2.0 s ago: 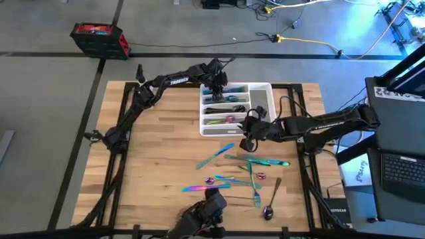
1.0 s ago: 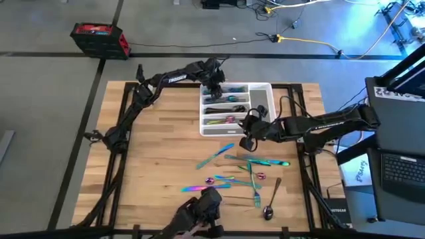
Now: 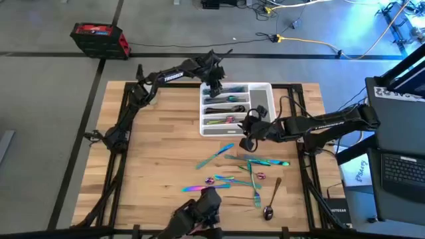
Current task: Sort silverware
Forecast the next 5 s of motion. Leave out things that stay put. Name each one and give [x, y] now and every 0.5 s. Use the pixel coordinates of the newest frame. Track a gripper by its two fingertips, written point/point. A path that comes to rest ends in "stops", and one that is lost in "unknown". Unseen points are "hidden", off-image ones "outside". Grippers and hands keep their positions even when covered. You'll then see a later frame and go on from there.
small iridescent spoon: [218, 179] [218, 179] [218, 179] [218, 179] [218, 179] [217, 179] [210, 171] [212, 148] [215, 143] stops
left gripper: [220, 85]/[218, 93] [219, 88]/[217, 97] [209, 114]/[207, 122] [194, 155]/[193, 162] [189, 175]/[188, 181] [189, 180]/[188, 187] [191, 174]/[191, 181] [198, 162]/[199, 168] [207, 153]/[207, 159] [210, 153]/[209, 161] [212, 150]/[211, 160]
right gripper: [239, 122]/[238, 128] [240, 128]/[239, 134] [234, 141]/[233, 147] [221, 163]/[219, 170] [216, 175]/[215, 183] [218, 176]/[217, 182] [211, 170]/[210, 173] [212, 145]/[211, 149] [215, 139]/[213, 142] stops

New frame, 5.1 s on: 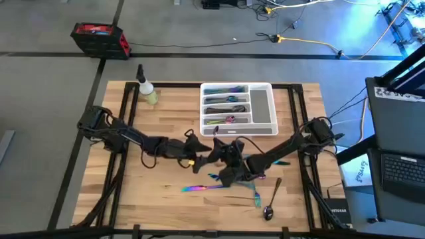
small iridescent spoon: [214, 141] [214, 141] [215, 141] [215, 142] [218, 129] [220, 121] [221, 119] [219, 120] [221, 122] stops
left gripper: [212, 149]/[211, 159] [215, 146]/[213, 156] [214, 147]/[214, 151] [215, 147]/[214, 149] [218, 135]/[217, 138] [215, 124]/[214, 126] [212, 119]/[211, 122] [212, 119]/[211, 123] [218, 119]/[217, 126] [239, 137]/[237, 148] [228, 154]/[226, 163]
right gripper: [215, 137]/[214, 140] [216, 136]/[214, 139] [217, 135]/[214, 138] [218, 136]/[214, 139] [237, 129]/[230, 133] [252, 127]/[243, 132] [257, 127]/[248, 133] [257, 132]/[250, 138] [256, 155]/[249, 161] [261, 167]/[255, 174] [259, 171]/[255, 176]

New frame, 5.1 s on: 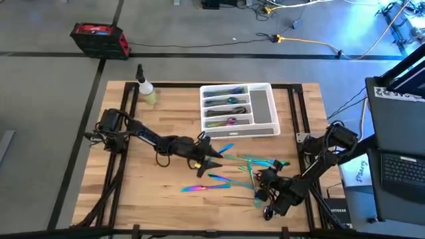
small iridescent spoon: [253, 173] [250, 171] [246, 169] [240, 158] [233, 146] [227, 133] [223, 123] stops
iridescent fork: [254, 186] [249, 181] [243, 176] [241, 173] [242, 172] [244, 172] [246, 171] [246, 171] [245, 171] [243, 169] [247, 119]
left gripper: [224, 157]/[222, 165] [223, 156]/[222, 165] [223, 156]/[222, 165] [223, 156]/[222, 165] [221, 155]/[220, 164] [218, 154]/[217, 162] [215, 153]/[214, 161] [213, 157]/[211, 165] stops
right gripper: [258, 171]/[254, 176] [252, 169]/[249, 173] [247, 167]/[245, 170] [239, 156]/[238, 160] [233, 144]/[232, 147] [229, 131]/[228, 135] [227, 124]/[225, 128] [237, 145]/[230, 148] [249, 172]/[243, 177] [244, 167]/[242, 171] [243, 116]/[242, 119]

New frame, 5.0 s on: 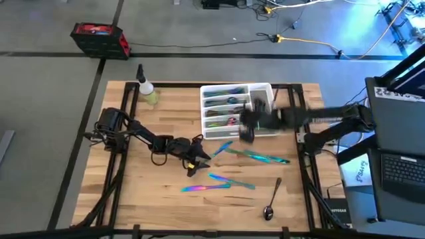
iridescent fork: [247, 119] [230, 89] [228, 91] stops
black spoon: [272, 200] [272, 200] [272, 200] [272, 200] [272, 200] [272, 200] [272, 200] [272, 200] [265, 196] [244, 174] [231, 142]
left gripper: [212, 159]/[211, 167] [212, 155]/[211, 163] [212, 154]/[211, 163] [212, 153]/[211, 162] [211, 156]/[210, 165] [209, 160]/[209, 169] [209, 160]/[209, 168] [209, 159]/[209, 168] [209, 158]/[209, 167] [205, 153]/[207, 162] [204, 145]/[206, 154]
right gripper: [243, 116]/[242, 119] [231, 88]/[231, 91] [229, 88]/[229, 93] [227, 88]/[227, 94] [224, 95]/[224, 104] [248, 167]/[246, 175] [264, 185]/[259, 189] [276, 197]/[267, 195] [268, 195]/[264, 194] [245, 171]/[243, 173] [231, 139]/[229, 141]

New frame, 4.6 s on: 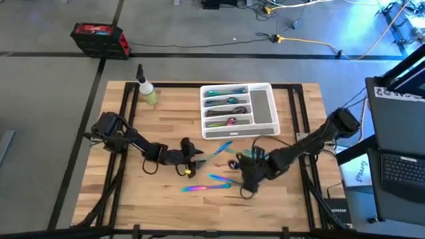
black spoon: [240, 169] [228, 135] [220, 108] [222, 105] [223, 105] [223, 106] [222, 104] [228, 98] [230, 102] [228, 109] [226, 112]
left gripper: [204, 152]/[207, 161] [203, 143]/[206, 152] [205, 132]/[208, 142] [214, 117]/[216, 129] [218, 114]/[218, 125] [217, 115]/[217, 120] [217, 112]/[217, 116] [219, 104]/[220, 107] [218, 106]/[218, 109] [216, 110]/[216, 114] [215, 108]/[214, 113]
right gripper: [240, 165]/[238, 168] [229, 132]/[226, 135] [220, 106]/[218, 108] [224, 103]/[221, 106] [224, 103]/[222, 106] [224, 103]/[222, 106] [227, 104]/[219, 107] [232, 103]/[221, 113] [239, 115]/[229, 128] [242, 123]/[234, 138] [242, 127]/[234, 141]

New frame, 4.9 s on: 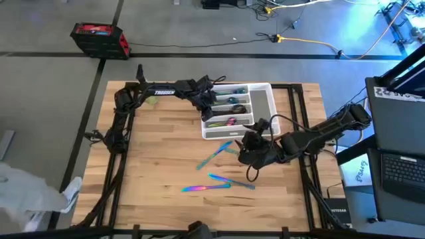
iridescent knife: [214, 155] [214, 155] [214, 155] [214, 155] [214, 155] [214, 155] [214, 156] [214, 157] [211, 160] [207, 163] [207, 163]
left gripper: [214, 111]/[214, 115] [216, 97]/[214, 105] [205, 110]/[205, 117] [203, 142]/[204, 149] [203, 146]/[204, 154] [203, 143]/[204, 150] [198, 152]/[199, 159] [193, 160]/[194, 166] [188, 164]/[190, 171] stops
right gripper: [243, 125]/[234, 140] [239, 134]/[233, 148] [223, 147]/[218, 162] [218, 148]/[215, 163] [213, 150]/[212, 164] [215, 150]/[215, 163] [215, 152]/[216, 160] [215, 154]/[216, 159] [211, 158]/[212, 162] [207, 161]/[207, 165] [207, 160]/[208, 164]

